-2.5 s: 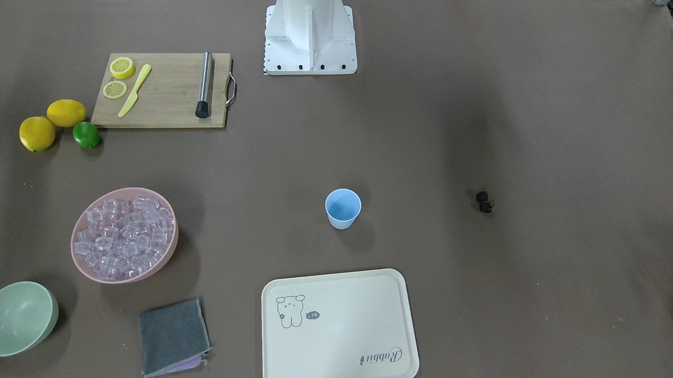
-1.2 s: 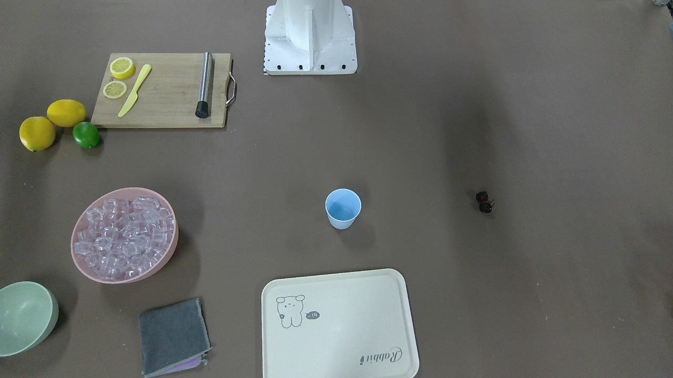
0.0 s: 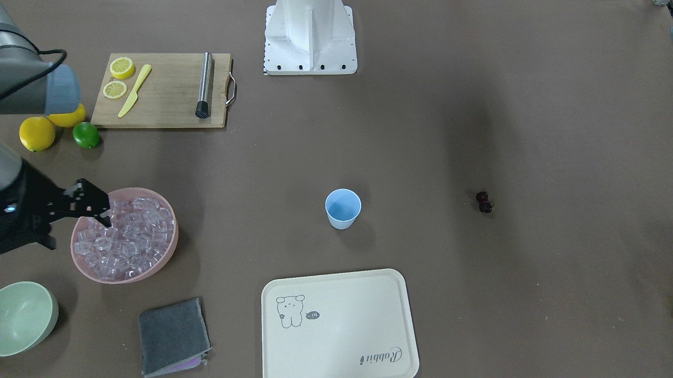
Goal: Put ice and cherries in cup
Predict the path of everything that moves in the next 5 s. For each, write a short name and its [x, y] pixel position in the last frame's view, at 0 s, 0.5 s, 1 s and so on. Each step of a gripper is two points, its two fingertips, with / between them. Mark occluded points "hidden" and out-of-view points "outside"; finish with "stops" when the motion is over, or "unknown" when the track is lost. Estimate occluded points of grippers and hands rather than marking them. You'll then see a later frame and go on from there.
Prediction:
clear ice cube: [137, 226] [137, 226] [137, 226] [137, 226] [137, 226] [136, 226] [125, 226] [144, 224] [212, 220] [282, 215] [345, 211]
robot's right gripper: [111, 226]/[60, 246] [152, 235]/[110, 249] [146, 236]/[115, 245] [143, 232]/[114, 239] [151, 226]/[126, 233] [146, 227]/[134, 231] [132, 228]/[119, 232] [202, 220]/[188, 223] [323, 214]/[310, 216] [346, 217]/[334, 218] [353, 205]/[341, 207]

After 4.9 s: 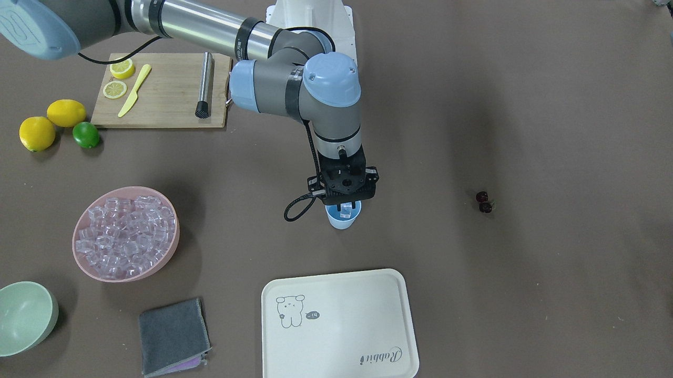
robot's right gripper: [353, 206]/[342, 208] [348, 199]/[337, 201] [359, 195]/[330, 200] [308, 215]/[263, 225] [197, 218]/[153, 234] [168, 208]/[127, 227] [160, 212]/[123, 228] [163, 213]/[130, 227] [163, 214]/[138, 225] [158, 217]/[145, 223] [150, 220]/[137, 226]

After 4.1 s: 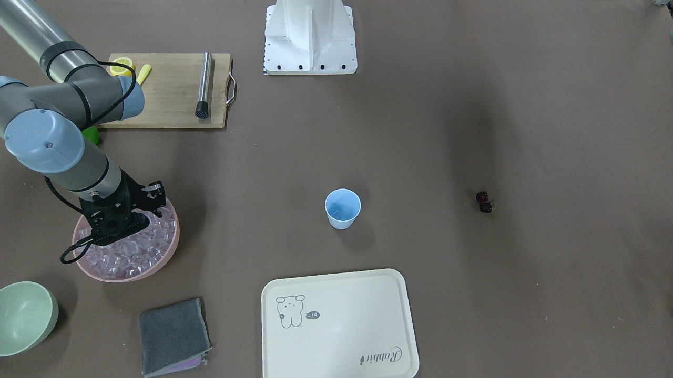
clear ice cube: [153, 215] [153, 219] [154, 222] hidden hidden [349, 198] [347, 204] [344, 211] stops
robot's right gripper: [163, 214]/[139, 225] [158, 217]/[145, 223] [149, 220]/[135, 226] [221, 222]/[206, 227] [332, 204]/[317, 207] [360, 196]/[346, 199] [351, 201]/[338, 204] [352, 206]/[328, 210] [324, 214]/[278, 223] [190, 249]/[140, 263] [141, 255]/[91, 273]

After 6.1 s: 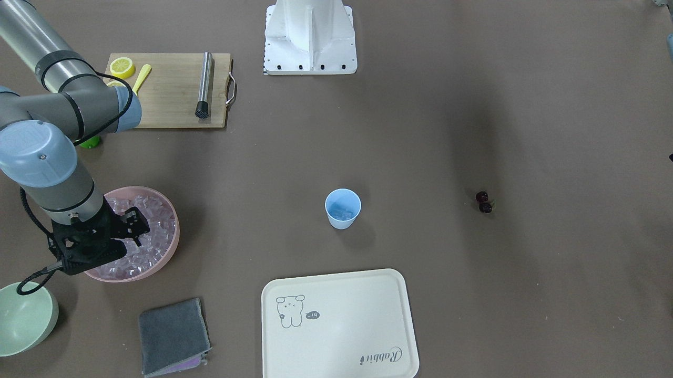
robot's right gripper: [141, 244]/[95, 261] [144, 244]/[103, 258] [141, 246]/[100, 261] [139, 249]/[102, 263] [134, 253]/[102, 265] [126, 259]/[92, 270] [127, 259]/[93, 270] [120, 264]/[101, 270] [115, 266]/[98, 271] [117, 259]/[99, 265] [183, 240]/[166, 244]

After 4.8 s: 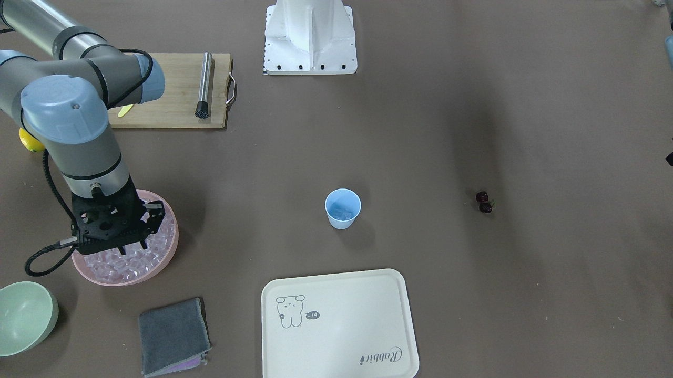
clear ice cube: [134, 249] [241, 224] [340, 201] [346, 210] stops
robot's left gripper: outside outside outside outside outside outside outside/[649, 203] [625, 227]/[579, 212] [546, 224]/[505, 211] [532, 221]/[493, 212] [531, 216]/[493, 209]
robot's right gripper: [146, 247]/[128, 252] [263, 220]/[247, 224] [350, 200]/[335, 203] [356, 209]/[341, 211] [354, 204]/[341, 206] [355, 203]/[318, 210] [244, 235]/[194, 248] [6, 239]/outside outside outside outside

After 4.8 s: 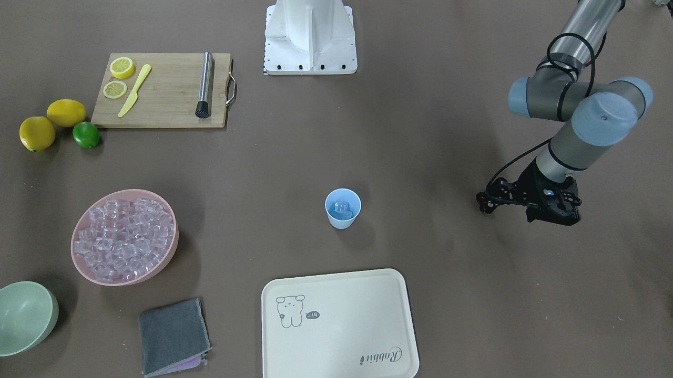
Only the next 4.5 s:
pair of dark cherries: [484, 202] [484, 202] [484, 202] [483, 202] [483, 203] [457, 189] [395, 191] [350, 198] [343, 204] [337, 210]
robot's left gripper: [532, 218]/[494, 211] [521, 212]/[486, 206] [505, 207]/[476, 203] [496, 206]/[476, 203] [484, 207]/[478, 206] [465, 194]/[460, 193] [390, 187]/[383, 186] [349, 208]/[343, 207] [347, 204]/[340, 203] [347, 201]/[335, 199]

